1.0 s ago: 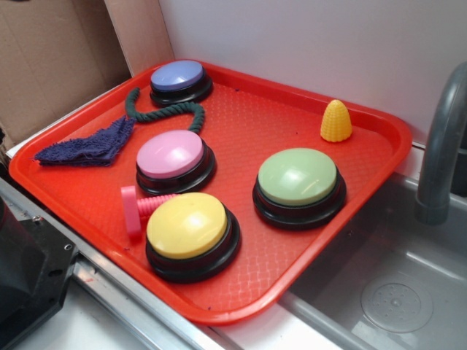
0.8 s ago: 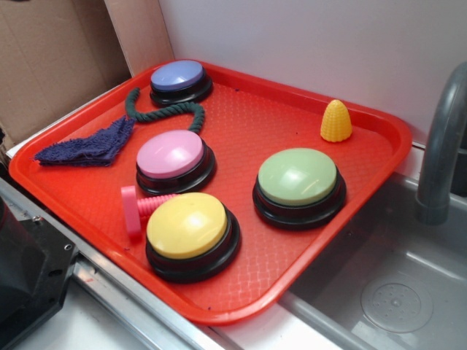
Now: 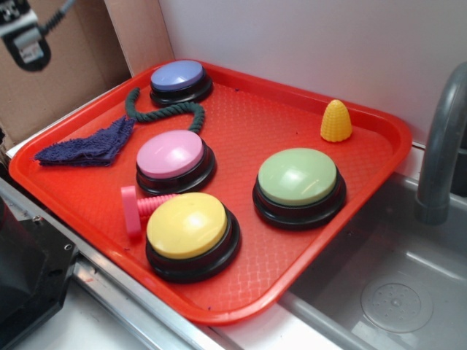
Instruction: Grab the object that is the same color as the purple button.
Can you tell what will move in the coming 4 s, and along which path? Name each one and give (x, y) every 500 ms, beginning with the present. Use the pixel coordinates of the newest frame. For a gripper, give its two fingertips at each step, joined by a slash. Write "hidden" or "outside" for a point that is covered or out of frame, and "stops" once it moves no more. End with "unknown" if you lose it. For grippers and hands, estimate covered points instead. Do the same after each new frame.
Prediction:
robot's right gripper: (31, 35)/(48, 58) (62, 75)/(67, 109) (96, 118)/(94, 151) (95, 136)/(94, 169) (86, 142)/(88, 171) (88, 142)/(92, 169) (89, 145)/(92, 163) (87, 147)/(91, 163) (81, 135)/(88, 150)

